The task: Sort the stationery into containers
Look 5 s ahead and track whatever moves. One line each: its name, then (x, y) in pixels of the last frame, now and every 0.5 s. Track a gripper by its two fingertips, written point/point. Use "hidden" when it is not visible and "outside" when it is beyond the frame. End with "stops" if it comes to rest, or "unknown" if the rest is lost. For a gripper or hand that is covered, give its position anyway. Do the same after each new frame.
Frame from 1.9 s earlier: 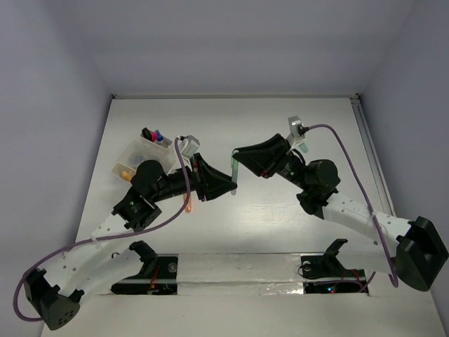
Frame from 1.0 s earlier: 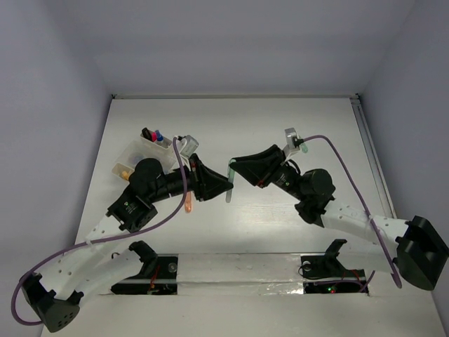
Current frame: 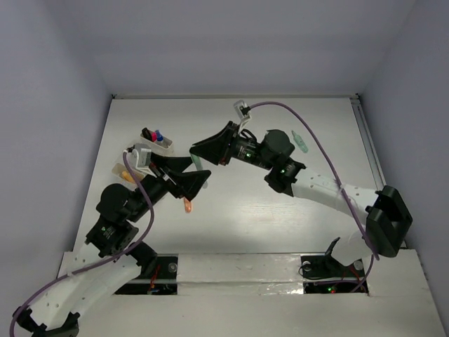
long pale green highlighter: (199, 168) (180, 161) (152, 163) (133, 164) hidden hidden hidden hidden hidden hidden (132, 178)
robot's left gripper: (193, 158)/(209, 170) (134, 152)/(159, 156) (126, 147)/(156, 145) (116, 149)/(146, 144) (106, 152)/(136, 146) (104, 152)/(134, 145) (104, 152)/(134, 145) (105, 152)/(135, 145) (106, 151)/(136, 146) (130, 145)/(160, 145) (163, 151)/(189, 157)
robot's right gripper: (191, 147)/(193, 144) (171, 144)/(173, 143) (134, 136)/(135, 134) (121, 147)/(122, 145) (117, 149)/(118, 146) (115, 157)/(116, 154) (116, 159)/(117, 156) (120, 164)/(121, 161) (124, 171)/(127, 162) (175, 143)/(178, 139) (285, 128)/(295, 130)

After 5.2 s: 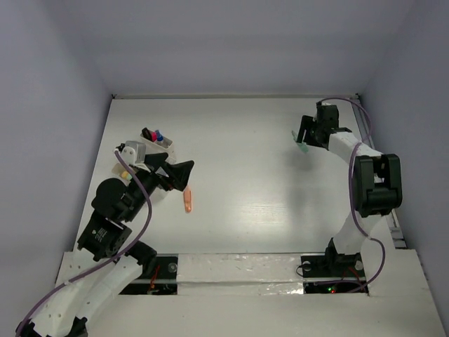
short translucent green highlighter: (300, 142) (300, 142) (299, 140) (273, 149) (251, 158) (242, 167) (239, 171) (241, 172) (244, 163) (236, 155) (233, 162)
robot's left gripper: (168, 153)/(193, 160) (172, 154)/(196, 163) (171, 154)/(196, 162) (177, 154)/(201, 163) (199, 165)/(218, 166) (230, 165)/(235, 165) (233, 158)/(235, 158) (230, 158)/(238, 160) (218, 164)/(230, 168) (221, 165)/(233, 171) (219, 160)/(232, 166)
robot's right gripper: (298, 139)/(312, 142) (298, 149)/(310, 150) (301, 149)/(306, 149) (283, 153)/(287, 153) (256, 173)/(259, 172) (247, 181)/(250, 180) (243, 184)/(246, 182) (248, 185)/(251, 183) (249, 177)/(253, 175) (243, 170)/(246, 168) (242, 178)/(245, 177)

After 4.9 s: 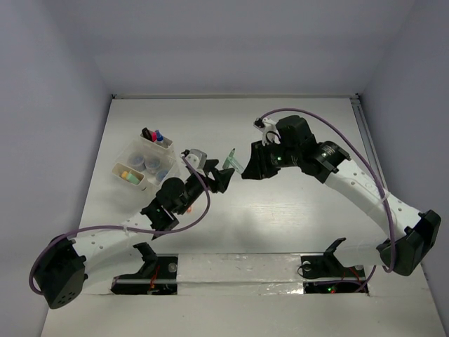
short translucent green highlighter: (233, 162) (231, 162) (230, 161) (230, 164) (229, 164) (228, 168) (228, 173) (227, 175) (220, 179) (220, 174) (215, 157)
robot's left gripper: (219, 160)/(232, 167) (227, 164)/(230, 166) (225, 165)/(227, 166) (227, 169)/(230, 171) (228, 172)/(230, 174) (227, 171)/(229, 173) (227, 175)/(229, 177) (226, 176)/(229, 178) (220, 181)/(222, 183) (219, 178)/(221, 180) (215, 163)/(218, 164)
robot's right gripper: (242, 177)/(245, 175) (242, 179)/(245, 178) (243, 165)/(247, 164) (241, 149)/(244, 148) (232, 144)/(236, 142) (232, 151)/(235, 150) (231, 163)/(234, 162) (230, 165)/(233, 164) (221, 173)/(224, 172) (220, 170)/(223, 168) (236, 168)/(244, 165)

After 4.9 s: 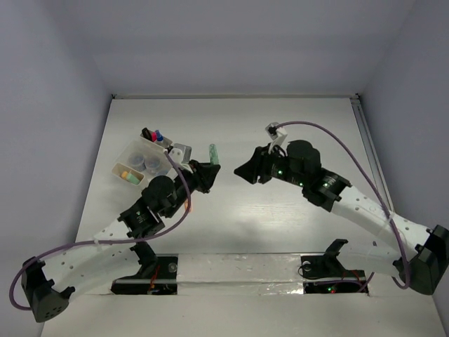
short translucent green highlighter: (214, 156) (221, 163) (226, 167) (221, 165) (194, 157) (166, 150) hidden hidden hidden hidden hidden
robot's left gripper: (216, 164)/(218, 165) (226, 170)/(228, 172) (228, 176)/(230, 177) (229, 174)/(230, 176) (194, 160)/(212, 171) (121, 150)/(146, 150) (125, 141)/(156, 141) (125, 139)/(156, 139) (127, 139)/(157, 139) stops
robot's right gripper: (234, 170)/(241, 167) (233, 172)/(238, 159) (225, 169)/(225, 158) (223, 162)/(223, 161) (216, 150)/(216, 149) (170, 142)/(170, 141) (120, 145)/(120, 144) (113, 152)/(114, 150) (117, 155)/(118, 154) (116, 162)/(121, 155) (133, 159)/(139, 151)

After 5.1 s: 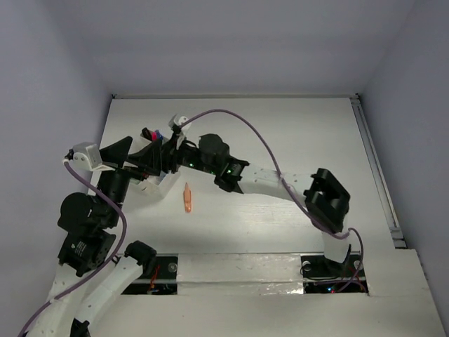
translucent orange highlighter: (187, 198) (187, 198) hidden hidden hidden (224, 172) (228, 176) (229, 176) (232, 177) (236, 170) (229, 166)
robot's left gripper: (132, 135)/(161, 137) (155, 140)/(180, 142) (157, 143)/(182, 145) (158, 144)/(182, 146) (161, 144)/(185, 146) (194, 157)/(211, 158) (215, 160)/(226, 161) (224, 161)/(225, 161) (224, 162)/(229, 163) (208, 160)/(219, 165) (210, 167)/(223, 175)
robot's right gripper: (146, 158)/(149, 153) (188, 197)/(200, 188) (185, 214)/(197, 206) (188, 207)/(194, 203) (202, 206)/(206, 203) (228, 186)/(232, 184) (231, 189)/(235, 186) (231, 188)/(236, 185) (236, 194)/(240, 191) (241, 184)/(245, 182) (237, 176)/(241, 174)

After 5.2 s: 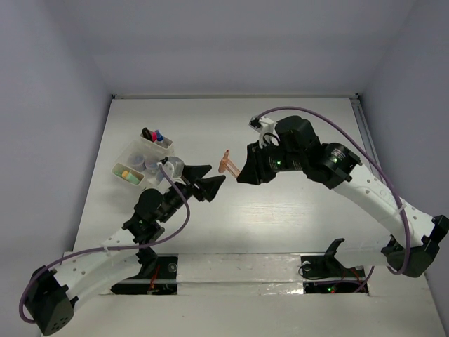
translucent orange highlighter: (227, 165) (227, 170) (226, 169) (224, 168) (221, 169) (221, 169) (221, 169) (220, 173) (220, 173) stops
robot's left gripper: (211, 166)/(224, 174) (218, 167)/(225, 173) (222, 171)/(224, 173) (221, 172)/(224, 174) (221, 176)/(223, 177) (221, 176)/(224, 178) (221, 176)/(224, 178) (221, 178)/(223, 180) (222, 176)/(224, 178) (221, 177)/(224, 179) (222, 180)/(225, 181)
robot's right gripper: (237, 179)/(240, 177) (236, 184)/(239, 182) (237, 182)/(240, 180) (239, 172)/(243, 170) (234, 159)/(237, 158) (227, 148)/(230, 146) (223, 147)/(227, 144) (220, 159)/(224, 157) (221, 161)/(224, 159) (221, 164)/(224, 163) (221, 165)/(224, 163)

